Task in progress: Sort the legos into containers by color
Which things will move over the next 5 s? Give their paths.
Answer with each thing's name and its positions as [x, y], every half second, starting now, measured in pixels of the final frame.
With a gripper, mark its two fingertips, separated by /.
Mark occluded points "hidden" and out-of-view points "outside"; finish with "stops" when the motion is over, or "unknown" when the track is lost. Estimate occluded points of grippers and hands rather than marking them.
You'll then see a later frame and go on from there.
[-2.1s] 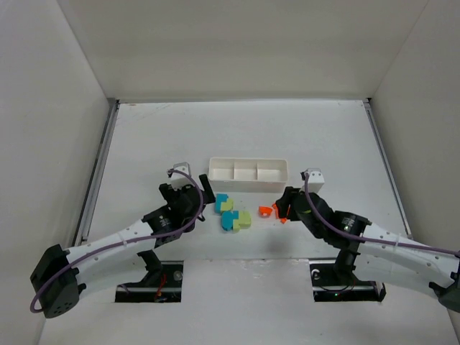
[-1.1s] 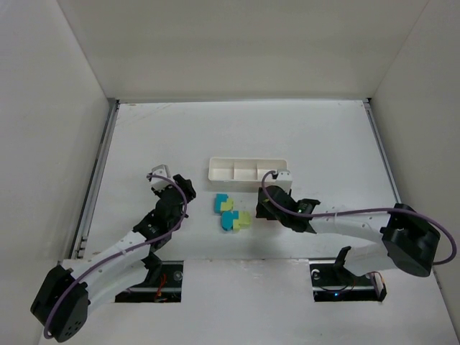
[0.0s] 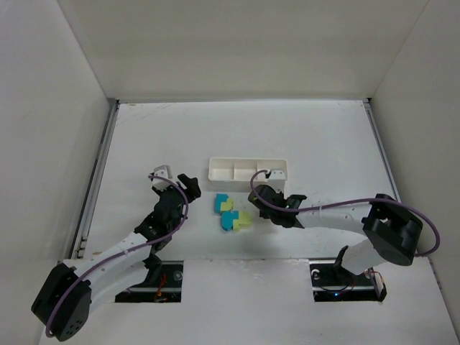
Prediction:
orange ring-shaped lego piece: hidden hidden hidden hidden hidden hidden [282, 211] [282, 211] [282, 211] [282, 209] [265, 195]
robot's left gripper: [179, 182]/[195, 177] [180, 182]/[196, 177] [179, 182]/[195, 177] [180, 182]/[196, 177] [179, 182]/[195, 177] [179, 183]/[195, 178] [175, 182]/[190, 177] [181, 185]/[193, 181] [210, 188]/[220, 188] [218, 188]/[229, 189] [203, 181]/[215, 180]
robot's right gripper: [263, 207]/[268, 207] [262, 207]/[266, 207] [261, 210]/[267, 210] [258, 209]/[267, 207] [261, 213]/[264, 212] [253, 196]/[253, 196] [217, 169]/[217, 169] [238, 172]/[243, 172] [286, 201]/[296, 204] [287, 207]/[291, 208] [281, 196]/[281, 196]

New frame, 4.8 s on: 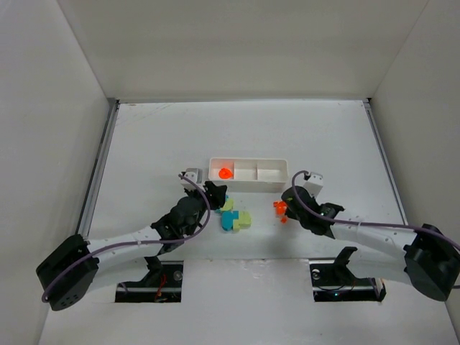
orange ring-shaped lego piece: [282, 208] [235, 173] [227, 171] [227, 172] [226, 172] [226, 172] hidden hidden [226, 172] stops
tiny orange lego brick: [275, 205] [275, 205] [275, 205] [275, 205] hidden hidden hidden hidden hidden [250, 170] hidden
robot's left gripper: [214, 184]/[225, 185] [183, 179]/[195, 176] [183, 182]/[194, 178] stops
robot's right gripper: [289, 206]/[289, 206] [241, 170]/[241, 170] [228, 163]/[236, 163] [277, 202]/[287, 203] [274, 204]/[282, 205] [275, 204]/[278, 204] [247, 178]/[250, 178] [221, 168]/[228, 167] [242, 166]/[247, 166] [259, 173]/[261, 173] [251, 169]/[254, 169]

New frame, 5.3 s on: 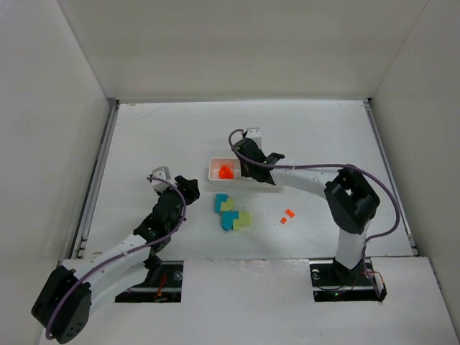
robot's right gripper: [246, 168]/[251, 167] [248, 173]/[254, 172] [248, 172]/[255, 171] [251, 169]/[254, 169] [239, 163]/[242, 163] [221, 169]/[231, 168] [277, 198]/[282, 198] [280, 217]/[289, 219] [279, 218]/[282, 218] [229, 180]/[233, 179] [218, 165]/[227, 164]

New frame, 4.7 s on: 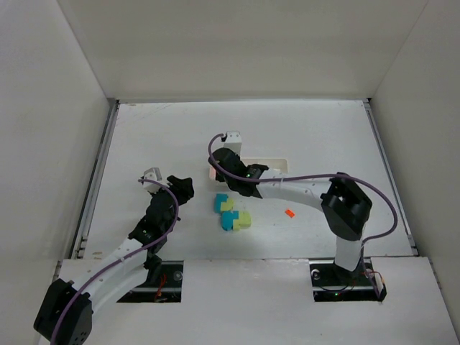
tiny orange lego brick: [288, 212] [288, 212] hidden hidden hidden hidden hidden hidden hidden [226, 173] [226, 173]
robot's right gripper: [219, 167]/[223, 167] [233, 164]/[237, 164] [287, 203]/[299, 206] [279, 208]/[292, 209] [276, 210]/[283, 210] [275, 210]/[278, 210] [226, 169]/[228, 169] [219, 168]/[226, 167] [230, 166]/[236, 166] [293, 205]/[302, 207] [287, 213]/[295, 216]

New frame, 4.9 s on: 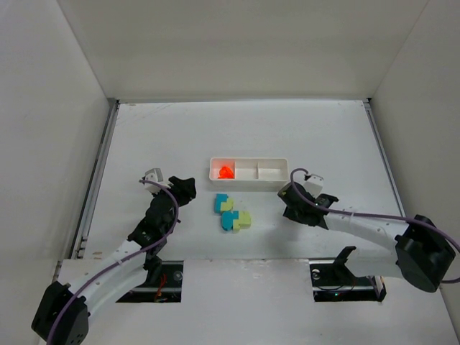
larger teal and lime lego assembly: [236, 220] [236, 220] [236, 220] [236, 220] [236, 220] [236, 220] [236, 220] [235, 220] [228, 218] [222, 218] [220, 218]
robot's left gripper: [180, 182]/[192, 178] [180, 182]/[191, 177] [180, 182]/[191, 177] [177, 184]/[189, 179] [176, 185]/[188, 179] [178, 186]/[189, 181] [189, 192]/[200, 188] [196, 214]/[211, 209] [199, 223]/[215, 217] [195, 225]/[210, 218] [197, 219]/[212, 211]
robot's right gripper: [289, 212]/[297, 214] [285, 210]/[291, 213] [284, 210]/[287, 211] [234, 176]/[237, 176] [218, 163]/[225, 163] [234, 170]/[237, 170] [244, 223]/[259, 214] [240, 230]/[253, 215] [231, 227]/[241, 214] [230, 227]/[237, 218] [223, 226]/[234, 213]

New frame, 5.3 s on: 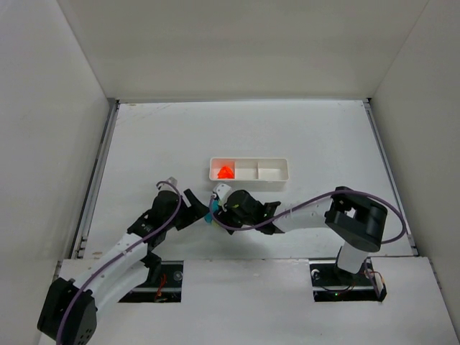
larger teal and lime lego assembly: [218, 218] [219, 217] [219, 217] [218, 217] [218, 214] [215, 200] [214, 187] stops
robot's left gripper: [194, 217]/[209, 209] [201, 216]/[216, 207] [212, 218]/[223, 210] [216, 217]/[222, 212] [216, 209]/[219, 205] [212, 201]/[215, 197] [211, 184]/[213, 181] [213, 183]/[214, 180] [215, 186]/[216, 181] [219, 189]/[221, 186] [213, 186]/[216, 184]
robot's right gripper: [221, 224]/[229, 214] [225, 225]/[232, 215] [222, 224]/[228, 214] [221, 226]/[227, 216] [217, 227]/[228, 210] [236, 203]/[247, 195] [226, 197]/[235, 194] [227, 188]/[231, 188] [228, 186]/[229, 187] [227, 187]/[229, 188] [233, 185]/[235, 186]

